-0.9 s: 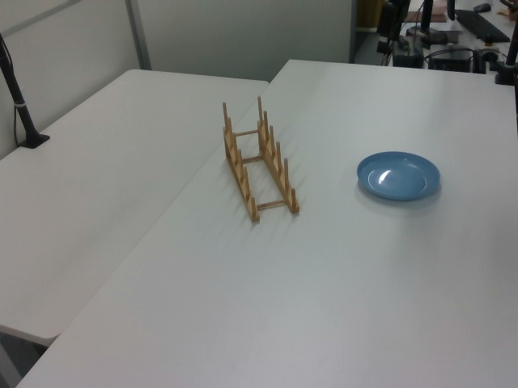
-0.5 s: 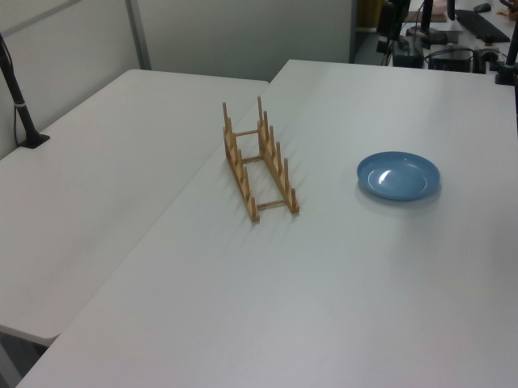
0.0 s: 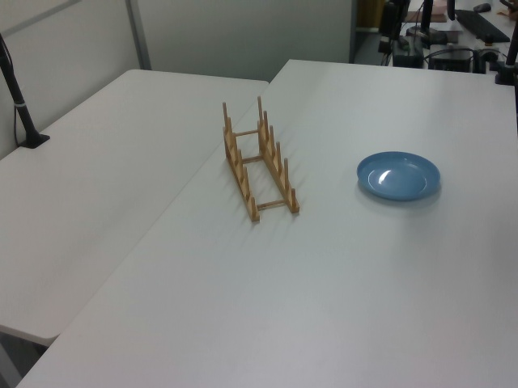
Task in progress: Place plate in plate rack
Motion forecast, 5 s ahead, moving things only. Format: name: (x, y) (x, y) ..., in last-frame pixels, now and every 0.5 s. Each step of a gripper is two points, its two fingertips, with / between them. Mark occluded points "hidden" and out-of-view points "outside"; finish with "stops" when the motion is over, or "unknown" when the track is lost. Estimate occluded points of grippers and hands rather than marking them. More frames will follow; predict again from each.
blue plate: (398, 175) (398, 175) (398, 175) (398, 175) (394, 175) (388, 171) (382, 152) (354, 85) (315, 46) (286, 47) (256, 48)
gripper: (393, 40)/(382, 52) (404, 48)/(407, 64) (389, 101)/(392, 116) (386, 134)/(388, 147) (386, 149)/(387, 157) (385, 152)/(385, 153) (382, 125)/(382, 125) (362, 55)/(362, 56) (335, 14)/(335, 15) (315, 19)/(314, 21) (292, 27)/(290, 27)

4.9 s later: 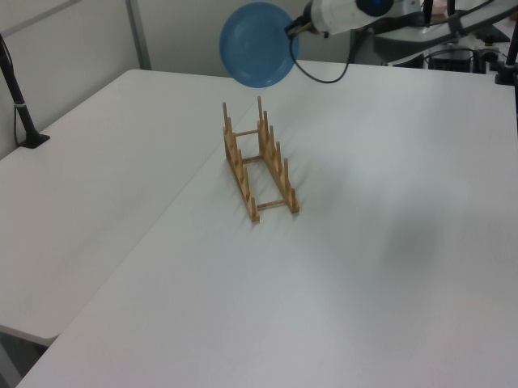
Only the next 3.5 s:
blue plate: (259, 44) (241, 66) (237, 78) (237, 92) (244, 104) stops
gripper: (296, 25)/(294, 26) (275, 47)/(274, 48) (271, 53)/(269, 54) (269, 67)/(268, 68) (279, 64)/(264, 76) (291, 43)/(261, 57) (332, 42)/(300, 52) (395, 39)/(362, 50)

